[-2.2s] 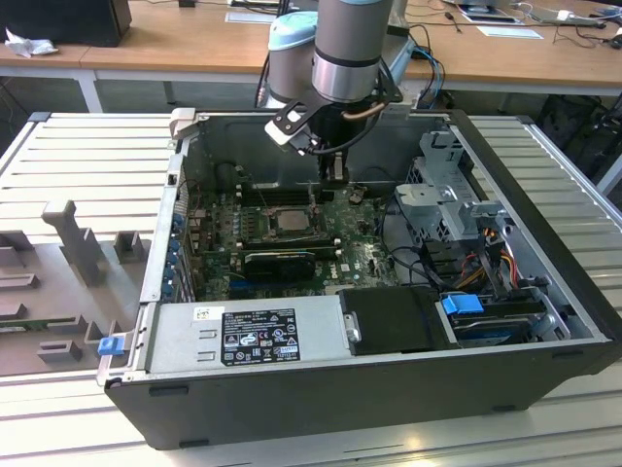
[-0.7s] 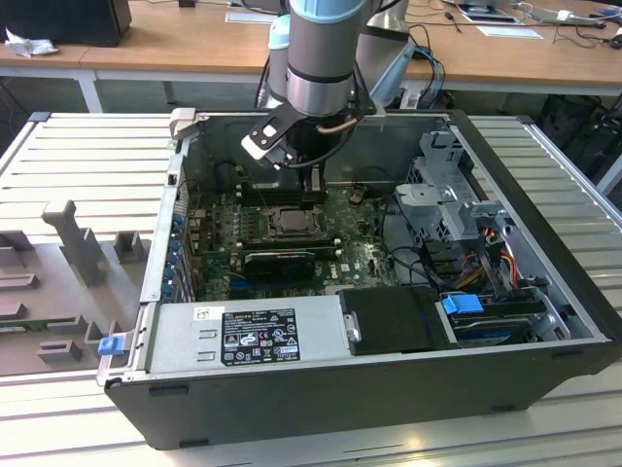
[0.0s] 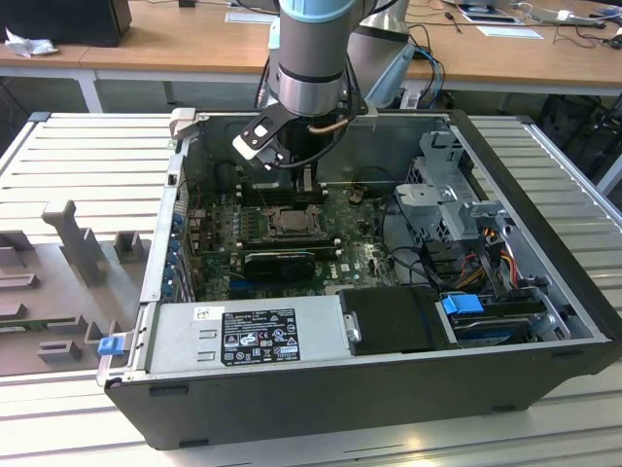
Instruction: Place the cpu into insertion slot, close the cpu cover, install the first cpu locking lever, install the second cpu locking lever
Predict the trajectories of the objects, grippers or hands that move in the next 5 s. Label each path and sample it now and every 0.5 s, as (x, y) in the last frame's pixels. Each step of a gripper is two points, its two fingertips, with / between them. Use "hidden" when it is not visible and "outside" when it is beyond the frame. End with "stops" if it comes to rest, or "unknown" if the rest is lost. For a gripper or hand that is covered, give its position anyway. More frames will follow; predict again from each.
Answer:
gripper: (299, 209)/(299, 209) (295, 209)/(295, 209) (295, 209)/(295, 208) (295, 208)/(295, 208) (295, 204)/(295, 203) (296, 198)/(295, 198) (296, 191)/(296, 191) stops

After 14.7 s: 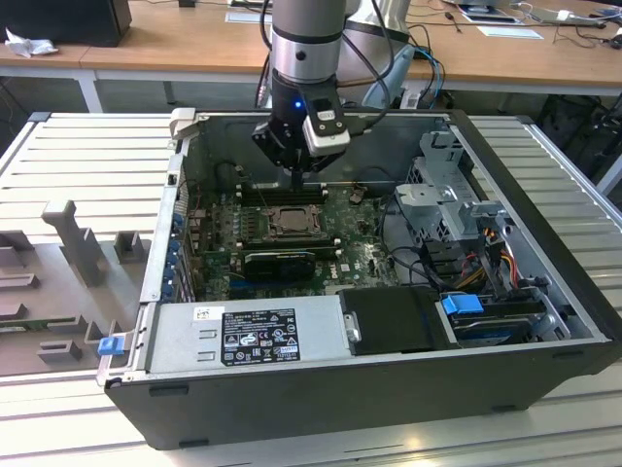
thin metal CPU locking lever: (258, 192) (258, 192) (258, 192) (258, 192) (258, 192) (258, 192) (258, 192) (262, 191) (268, 191) (273, 193) (279, 195)
gripper: (297, 189)/(297, 189) (297, 189)/(296, 189) (296, 190)/(295, 190) (279, 190)/(278, 190) (255, 193)/(255, 192) (243, 193)/(243, 193) (243, 189)/(243, 189) (246, 185)/(246, 185) (263, 184)/(263, 184) (278, 185)/(277, 185) (279, 185)/(279, 185)

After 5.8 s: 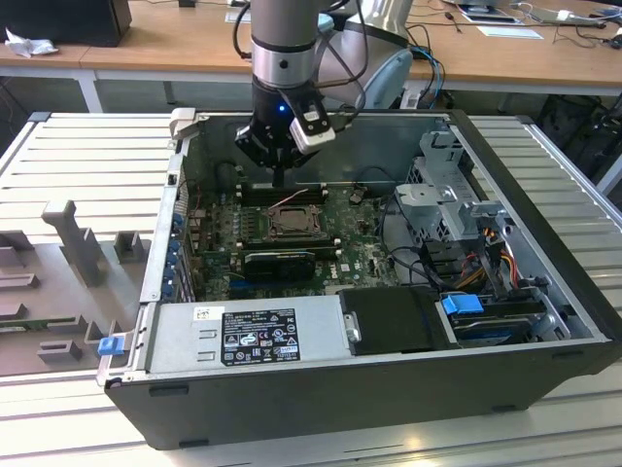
gripper: (279, 186)/(279, 186) (279, 187)/(279, 187) (283, 191)/(283, 191) (286, 193)/(286, 193) (288, 194)/(287, 194) (290, 193)/(290, 193) (292, 194)/(292, 194) (293, 194)/(293, 194) (295, 195)/(295, 195) stops

